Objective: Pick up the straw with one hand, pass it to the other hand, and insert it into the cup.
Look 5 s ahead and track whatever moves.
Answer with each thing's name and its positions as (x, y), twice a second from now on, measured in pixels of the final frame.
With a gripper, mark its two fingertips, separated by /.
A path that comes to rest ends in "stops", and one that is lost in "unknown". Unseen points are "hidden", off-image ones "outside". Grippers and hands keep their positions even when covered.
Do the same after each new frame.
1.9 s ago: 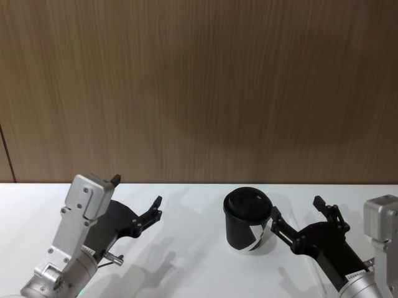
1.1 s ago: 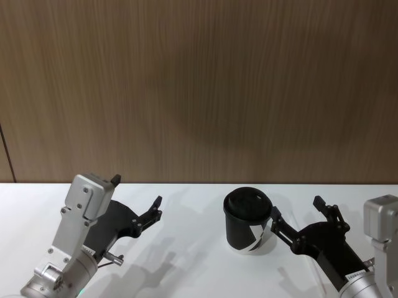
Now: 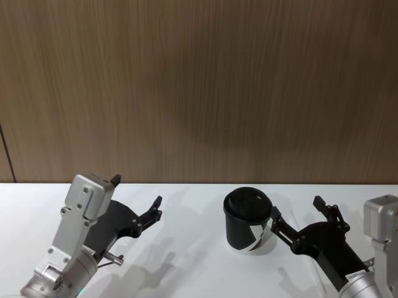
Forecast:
robot's right gripper: (276, 209)/(317, 198) (290, 215)/(332, 203) (300, 229)/(342, 218) (296, 241)/(337, 231) (297, 262)/(337, 250) (298, 270)/(338, 260) (299, 270)/(339, 262) (298, 273)/(337, 266) (298, 275)/(337, 267) (298, 277)/(337, 270) (298, 281)/(337, 272)

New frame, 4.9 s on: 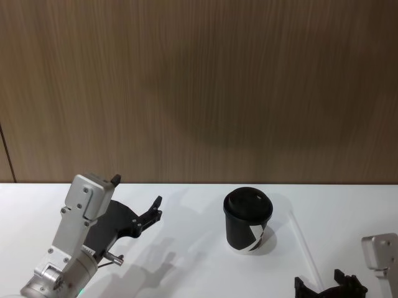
white straw: (307, 253) (307, 253) (301, 252) (297, 251) (300, 247) (312, 217) (321, 174) (312, 138) (286, 120) (261, 116) (250, 114)
robot's right gripper: (298, 280)/(337, 272) (301, 281)/(334, 274) (309, 280)/(326, 276) (318, 280)/(320, 280) (320, 277)/(322, 277) (336, 250)/(338, 249) (349, 210)/(350, 210) (343, 177)/(345, 177) (320, 164)/(321, 164) (298, 163)/(299, 162) (291, 163)/(293, 162)

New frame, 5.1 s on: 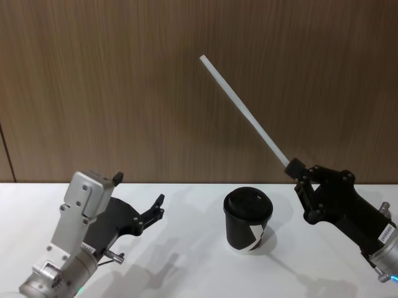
white straw: (249, 114) (248, 114) (247, 114) (247, 114) (247, 114) (247, 114) (247, 114) (247, 114) (245, 121) (243, 125) (243, 122)
robot's left gripper: (122, 173)/(161, 195) (138, 158)/(177, 181) (164, 136)/(203, 157) (187, 123)/(224, 139) (210, 125)/(245, 137) (228, 121)/(262, 129) (234, 120)/(267, 124) (240, 125)/(270, 127) (248, 126)/(265, 127) (252, 128)/(259, 128) (253, 129)/(256, 129)

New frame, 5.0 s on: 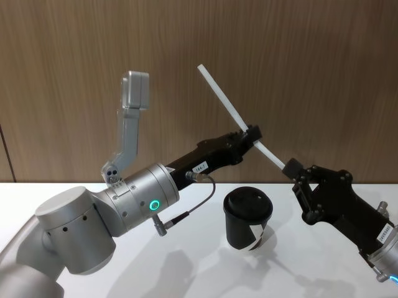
white straw: (243, 122) (242, 124) (242, 124) (242, 124) (242, 124) (243, 125) (247, 128) (253, 130) (258, 134) (260, 138) (260, 139)
robot's left gripper: (253, 129)/(256, 129) (252, 129)/(254, 129) (253, 129)/(254, 129) (253, 129)/(254, 129) (253, 129)/(254, 129) (251, 131)/(253, 131) (255, 133)/(257, 133) (260, 136)/(262, 137) (265, 141)/(266, 141) (265, 144)/(267, 145) (264, 145)/(265, 145)
robot's right gripper: (289, 163)/(290, 162) (284, 164)/(291, 157) (275, 170)/(297, 149) (274, 174)/(306, 145) (289, 166)/(325, 144) (297, 164)/(334, 145) (299, 163)/(336, 145) stops

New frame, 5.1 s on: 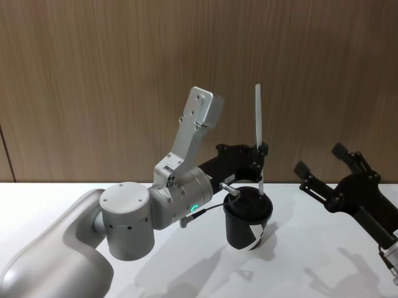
white straw: (259, 140) (258, 142) (258, 145) (257, 148) (255, 166) (259, 185) (261, 189) stops
robot's left gripper: (264, 145)/(265, 146) (262, 146)/(264, 147) (261, 148)/(262, 149) (261, 152)/(262, 153) (259, 153)/(261, 155) (253, 149)/(270, 158) (246, 147)/(277, 162) (236, 148)/(269, 167) (224, 143)/(258, 167) (213, 132)/(250, 158) (203, 125)/(242, 150)
robot's right gripper: (300, 163)/(337, 145) (300, 163)/(337, 145) (300, 163)/(337, 145) (300, 163)/(337, 145) (300, 163)/(337, 145) (300, 163)/(337, 145) (300, 163)/(337, 145) (285, 149)/(322, 128) (266, 138)/(304, 115) (265, 133)/(306, 112) (270, 131)/(311, 111)

